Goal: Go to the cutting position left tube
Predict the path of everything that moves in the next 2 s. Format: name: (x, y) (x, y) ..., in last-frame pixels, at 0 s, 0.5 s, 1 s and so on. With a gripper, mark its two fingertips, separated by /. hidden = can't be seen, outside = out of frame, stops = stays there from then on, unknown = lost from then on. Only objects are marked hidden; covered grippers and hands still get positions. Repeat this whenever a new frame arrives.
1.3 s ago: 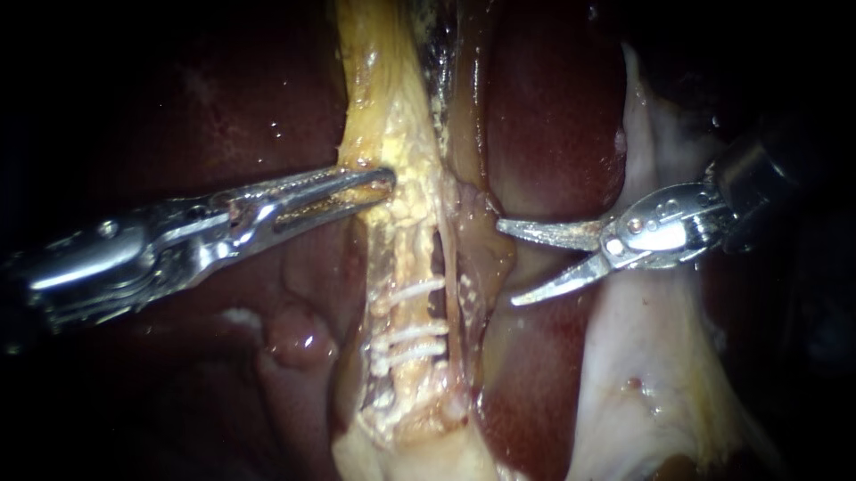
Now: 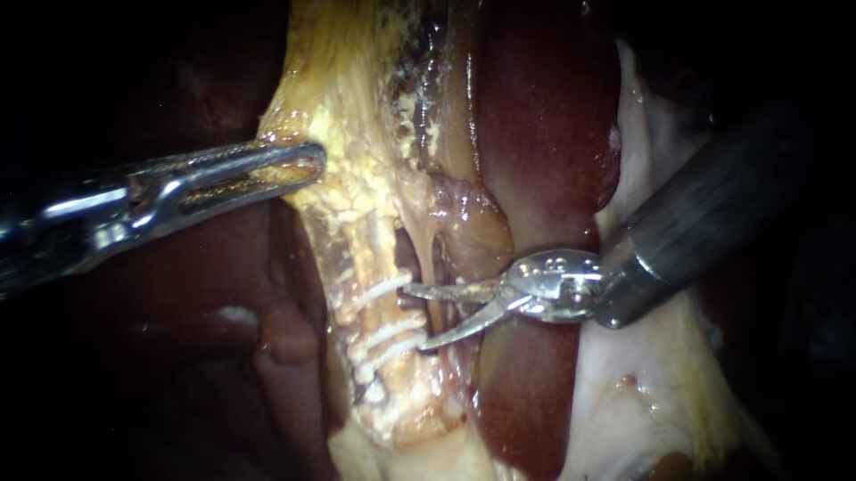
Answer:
right gripper: (404, 290)/(420, 347) (402, 295)/(400, 347) (399, 303)/(380, 351) (389, 313)/(359, 365) (381, 319)/(341, 375)

